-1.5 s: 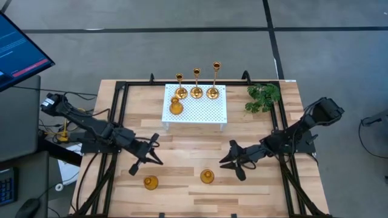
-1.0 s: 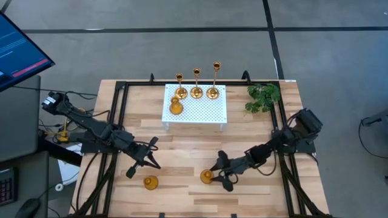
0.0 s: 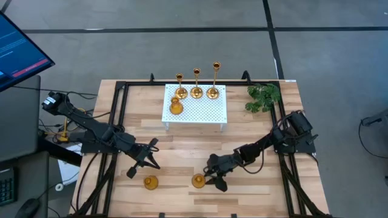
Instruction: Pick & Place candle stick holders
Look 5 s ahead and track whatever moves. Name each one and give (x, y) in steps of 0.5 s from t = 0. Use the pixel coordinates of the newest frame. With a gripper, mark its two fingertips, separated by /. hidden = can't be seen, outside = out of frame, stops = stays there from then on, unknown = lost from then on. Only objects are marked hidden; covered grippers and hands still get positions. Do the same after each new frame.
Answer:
amber glass candle holder: (198, 180) (198, 180) (198, 180) (198, 180) (198, 180) (200, 181) (201, 177) (196, 154) (193, 120) (193, 105) (193, 108)
robot's right gripper: (206, 184)/(205, 177) (208, 175)/(208, 171) (200, 177)/(201, 174) (199, 178)/(200, 174) (201, 177)/(202, 174) (200, 180)/(201, 176) (204, 174)/(204, 174) (199, 153)/(199, 153) (196, 115)/(196, 114) (197, 102)/(197, 102) (196, 104)/(196, 104)

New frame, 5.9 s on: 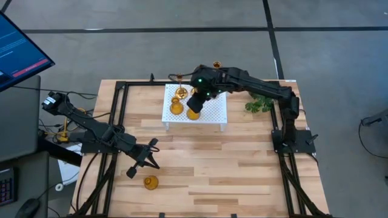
robot's left gripper: (159, 168)/(159, 169) (158, 168)/(158, 169) (158, 168)/(158, 169) (158, 168)/(158, 168) (157, 168)/(157, 168) (158, 168)/(157, 169) (158, 168)/(157, 169) (158, 168)/(157, 169) (153, 170)/(153, 170) (142, 169)/(142, 169) (141, 184)/(141, 184)
robot's right gripper: (192, 100)/(194, 98) (194, 114)/(194, 114) (188, 122)/(188, 122) (186, 123)/(186, 123) (188, 121)/(188, 121) (189, 117)/(189, 117) (191, 111)/(191, 111) (192, 106)/(192, 106) (193, 131)/(193, 131) (198, 147)/(198, 147) (201, 154)/(201, 154)

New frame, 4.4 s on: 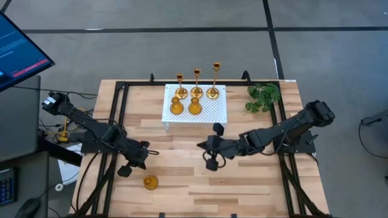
amber glass candle holder: (151, 182) (151, 182) (167, 177) (179, 171) (187, 163) stops
robot's left gripper: (144, 169)/(144, 169) (140, 180)/(140, 180) (159, 186)/(159, 186) (181, 175)/(181, 175) (183, 167)/(183, 167) (184, 157)/(184, 157) (184, 157)/(183, 164) (187, 154)/(185, 164) (191, 155)/(190, 165) stops
robot's right gripper: (197, 145)/(197, 145) (201, 153)/(201, 153) (202, 156)/(202, 156) (204, 155)/(204, 155) (208, 161)/(208, 161) (211, 164)/(211, 164) stops

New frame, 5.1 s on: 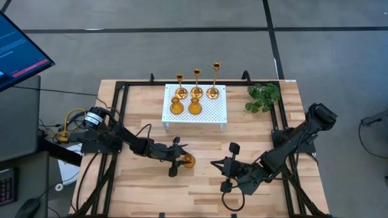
amber glass candle holder: (189, 161) (193, 162) (190, 163) (187, 164) (186, 164) (185, 163) (184, 165) (183, 166) (181, 164) (179, 162) (179, 161)
robot's right gripper: (211, 163)/(211, 163) (209, 161)/(209, 161) (204, 159)/(204, 159) (201, 157)/(201, 157) (192, 163)/(192, 163) (187, 166)/(187, 162) (188, 164)/(187, 159) (187, 164)/(187, 161) (187, 165)/(187, 162) stops

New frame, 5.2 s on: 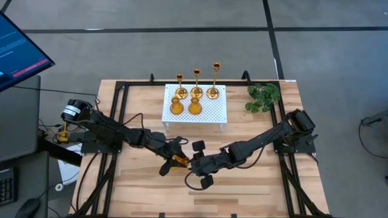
amber glass candle holder: (179, 161) (179, 161) (180, 161) (180, 162) (180, 163) (182, 160) (191, 151) (203, 140) (208, 131) (212, 122) (214, 117)
robot's left gripper: (189, 161)/(187, 167) (189, 161)/(187, 167) (189, 161)/(187, 167) (189, 161)/(187, 167) (189, 164)/(187, 169) (191, 160)/(189, 165) (197, 149)/(195, 155) (216, 137)/(215, 143) (216, 136)/(216, 142) (222, 117)/(225, 123) (221, 102)/(225, 107)
robot's right gripper: (189, 169)/(187, 164) (187, 166)/(187, 162) (187, 162)/(187, 162) (190, 166)/(190, 164) (191, 168)/(190, 162) (198, 163)/(197, 160) (204, 160)/(204, 160) (223, 156)/(223, 156) (227, 166)/(227, 166) (234, 148)/(234, 148) (234, 145)/(234, 145)

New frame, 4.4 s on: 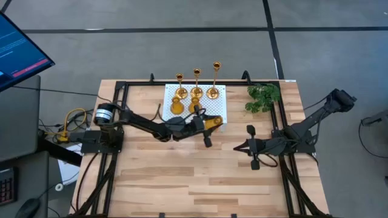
amber glass candle holder: (212, 124) (213, 118) (215, 112) stops
robot's left gripper: (221, 118)/(223, 125) (223, 105)/(226, 110) (221, 102)/(225, 107) (220, 103)/(224, 107) (219, 102)/(224, 108) (219, 100)/(224, 106) (219, 101)/(224, 106) (218, 101)/(222, 107) (217, 102)/(222, 107) (216, 100)/(223, 108) (218, 99)/(226, 111)

